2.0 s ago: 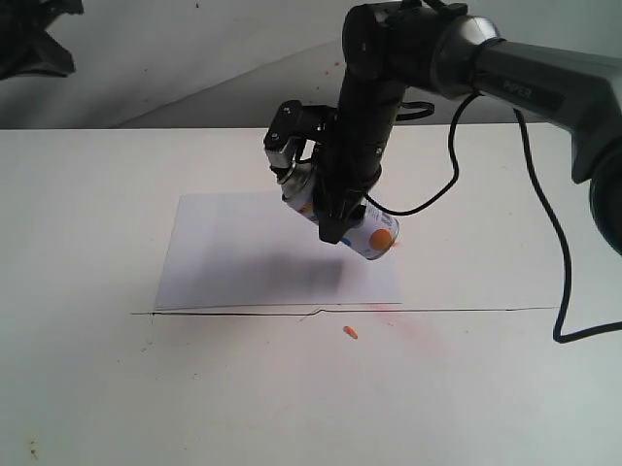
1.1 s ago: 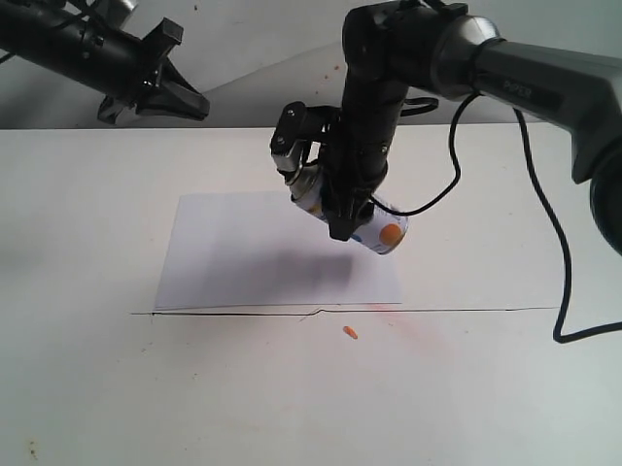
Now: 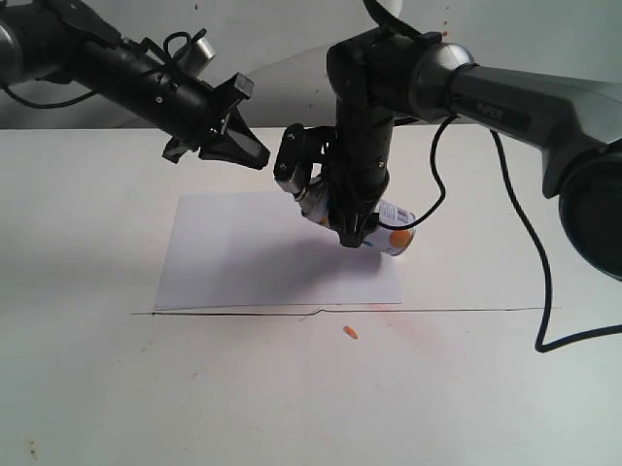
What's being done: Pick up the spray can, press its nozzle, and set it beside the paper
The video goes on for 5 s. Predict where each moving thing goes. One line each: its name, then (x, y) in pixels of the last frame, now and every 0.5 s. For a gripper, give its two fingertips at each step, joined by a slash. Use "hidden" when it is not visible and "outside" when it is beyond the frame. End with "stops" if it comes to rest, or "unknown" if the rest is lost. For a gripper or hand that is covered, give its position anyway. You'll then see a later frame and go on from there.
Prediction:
spray can with coloured dots: (352, 218) (347, 219) (347, 219) (349, 219) (352, 219) (354, 218) (354, 218) (357, 211) (401, 175) (457, 134) (524, 120)
left gripper: (262, 167)/(269, 156) (269, 183)/(275, 174) (275, 188)/(281, 178) (280, 190)/(285, 181) (283, 192)/(288, 183) (285, 192)/(290, 183) (285, 192)/(290, 183) (275, 185)/(280, 176) (173, 152)/(177, 140) (90, 147)/(93, 134) outside
right gripper: (350, 246)/(362, 212) (344, 248)/(357, 213) (344, 248)/(357, 213) (346, 247)/(359, 212) (349, 246)/(362, 212) (350, 246)/(363, 212) (350, 246)/(364, 212) (350, 239)/(367, 204) (381, 200)/(414, 166) (421, 158)/(470, 132) (477, 150)/(532, 139)

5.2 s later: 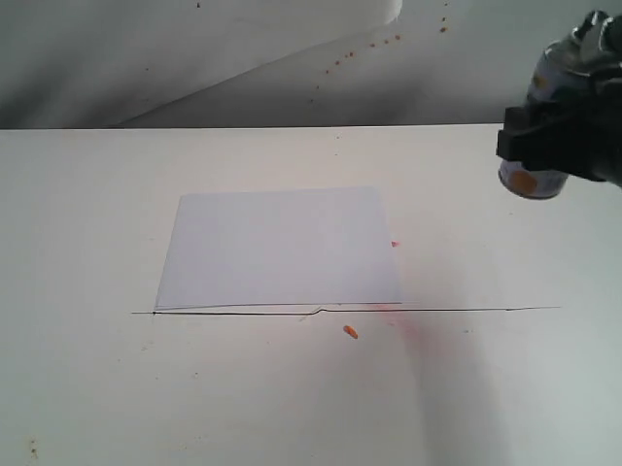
spray can with coloured dots: (551, 115) (497, 176) (467, 179) (450, 179) (449, 189) (449, 190) (448, 193) (448, 196) stops
right gripper: (499, 147)/(557, 142) (451, 228)/(502, 206) (426, 223)/(475, 202) (411, 215)/(459, 196) (408, 220)/(459, 203) (408, 221)/(459, 204) (408, 223)/(459, 206) (407, 228)/(462, 207) outside outside outside

